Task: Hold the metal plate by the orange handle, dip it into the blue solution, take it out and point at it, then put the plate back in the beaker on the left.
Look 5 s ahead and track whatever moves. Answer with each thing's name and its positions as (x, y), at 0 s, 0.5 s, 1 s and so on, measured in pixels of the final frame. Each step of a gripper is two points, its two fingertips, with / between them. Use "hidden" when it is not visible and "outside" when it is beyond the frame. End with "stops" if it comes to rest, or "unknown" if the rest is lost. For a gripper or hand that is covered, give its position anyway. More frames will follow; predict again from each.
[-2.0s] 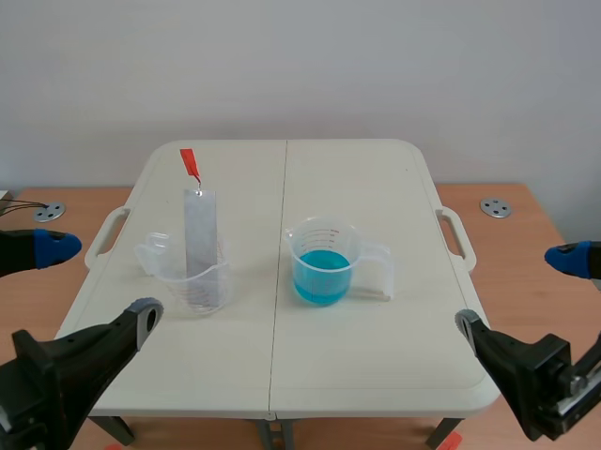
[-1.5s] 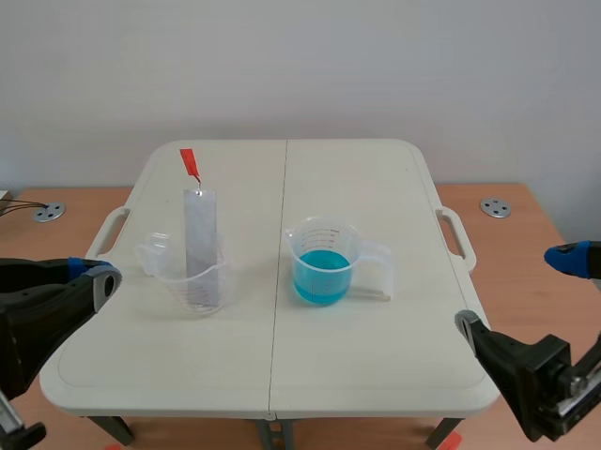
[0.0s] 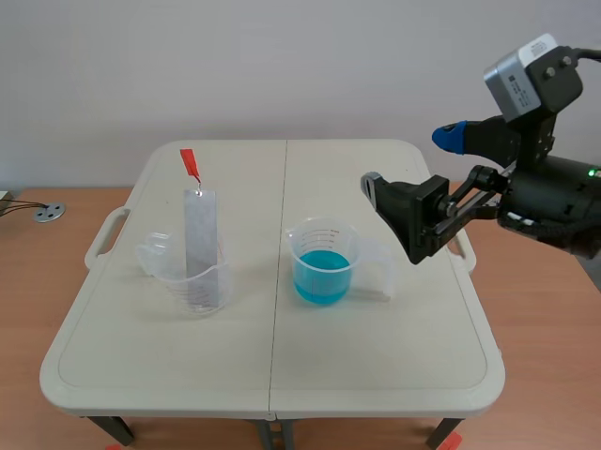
metal plate with orange handle: (200, 242) (200, 242) (200, 242) (200, 242) (200, 242) (200, 242) (200, 242) (200, 242) (200, 242) (196, 239) (188, 233)
robot's right gripper: (371, 179)/(436, 139) (327, 151)/(384, 117) (287, 152)/(337, 125) (231, 150)/(283, 125) (175, 167)/(231, 143) (148, 161)/(209, 135) (146, 169)/(208, 144) (155, 173)/(206, 151) (171, 171)/(198, 159) (185, 165)/(188, 164) (172, 153)/(174, 153)

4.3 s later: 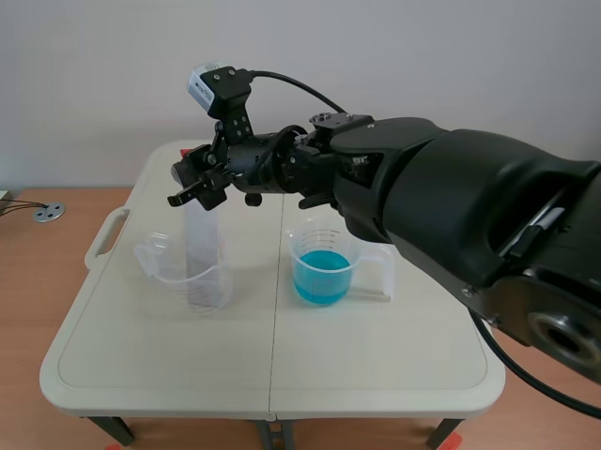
metal plate with orange handle: (200, 242) (191, 236) (182, 233) (174, 244) (167, 229) (165, 187) (171, 151) (214, 111) (271, 115) (321, 128) (339, 128)
robot's left gripper: outside outside outside outside outside outside outside outside outside outside (39, 236)/(39, 236)
robot's right gripper: (178, 168)/(194, 161) (183, 156)/(184, 155) (154, 162)/(156, 161) (139, 184)/(141, 183) (139, 167)/(140, 166) (136, 115)/(138, 114) (137, 66)/(139, 65) (178, 10)/(180, 9) (275, 22)/(276, 21) (334, 34)/(335, 34) (351, 29)/(353, 29)

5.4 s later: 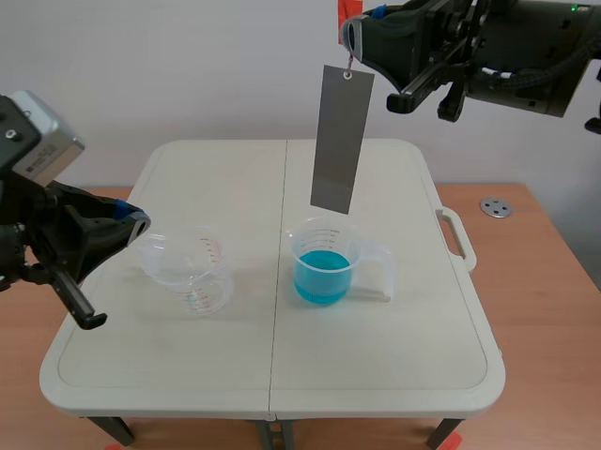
metal plate with orange handle: (341, 127) (342, 127) (343, 127) (343, 127) (344, 127) (344, 127) (344, 133) (344, 159) (342, 184) (336, 207) (331, 226)
robot's left gripper: (142, 220)/(142, 220) (222, 215)/(222, 215) (262, 207)/(262, 207) (288, 221)/(288, 221) (288, 221)/(288, 221) (248, 216)/(248, 216) (124, 233)/(124, 233) (6, 371)/(6, 371) outside outside outside
robot's right gripper: (352, 29)/(354, 28) (352, 29)/(354, 28) (352, 29)/(354, 28) (352, 29)/(354, 28) (352, 29)/(354, 28) (352, 29)/(354, 28) (353, 33)/(355, 32) (356, 76)/(357, 75) (340, 117)/(341, 116) (334, 153)/(336, 153) (330, 175)/(331, 174)

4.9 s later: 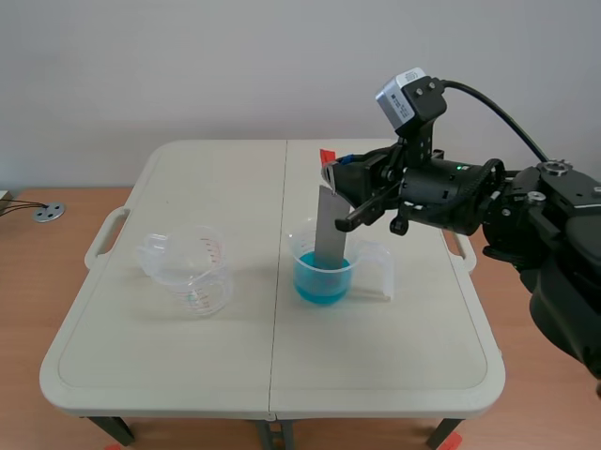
metal plate with orange handle: (331, 226) (332, 227) (333, 228) (333, 229) (333, 229) (333, 229) (331, 225) (318, 203) (329, 161) (331, 134) (328, 119)
robot's left gripper: outside outside outside outside outside outside outside outside outside outside (28, 290)/(28, 290)
robot's right gripper: (329, 171)/(331, 170) (332, 180)/(333, 179) (333, 180)/(334, 179) (332, 179)/(334, 178) (332, 179)/(334, 178) (332, 179)/(334, 178) (331, 175)/(332, 174) (314, 140)/(315, 139) (323, 83)/(324, 82) (327, 35)/(329, 33) (326, 27)/(328, 26)

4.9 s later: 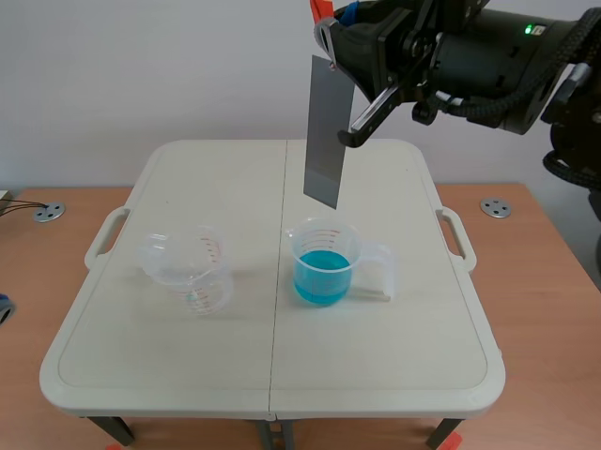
metal plate with orange handle: (328, 119) (328, 120) (328, 121) (329, 122) (329, 123) (330, 123) (329, 123) (329, 123) (326, 116) (308, 87) (272, 62)
robot's left gripper: (2, 311)/(2, 311) (136, 238)/(136, 238) (215, 219)/(215, 219) (270, 202)/(270, 202) (282, 196)/(282, 196) (282, 196)/(282, 196) (204, 223)/(204, 223) (63, 302)/(63, 302) (3, 441)/(3, 441) outside outside
robot's right gripper: (326, 27)/(328, 26) (326, 27)/(328, 26) (326, 28)/(328, 27) (327, 30)/(328, 29) (327, 32)/(329, 30) (327, 32)/(329, 30) (327, 32)/(329, 30) (327, 32)/(329, 30) (326, 28)/(328, 26) outside outside

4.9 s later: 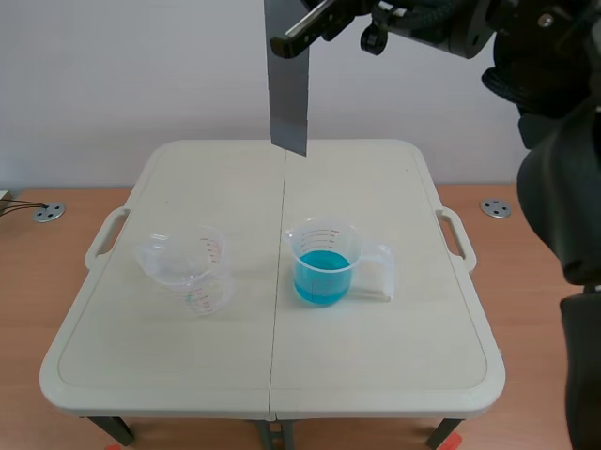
metal plate with orange handle: (286, 55) (217, 90) (174, 127) (172, 167) (170, 208) (182, 235) (190, 249) (193, 247) (203, 243) stops
robot's left gripper: outside outside outside outside outside outside outside outside outside outside outside/(74, 375)
robot's right gripper: outside outside (141, 16)/(142, 15) (153, 87)/(155, 86) (145, 130)/(147, 129) (159, 166)/(160, 165) (166, 188)/(168, 187) (157, 202)/(180, 181) (162, 205)/(223, 157) (214, 170)/(279, 119) (316, 195)/(387, 139)

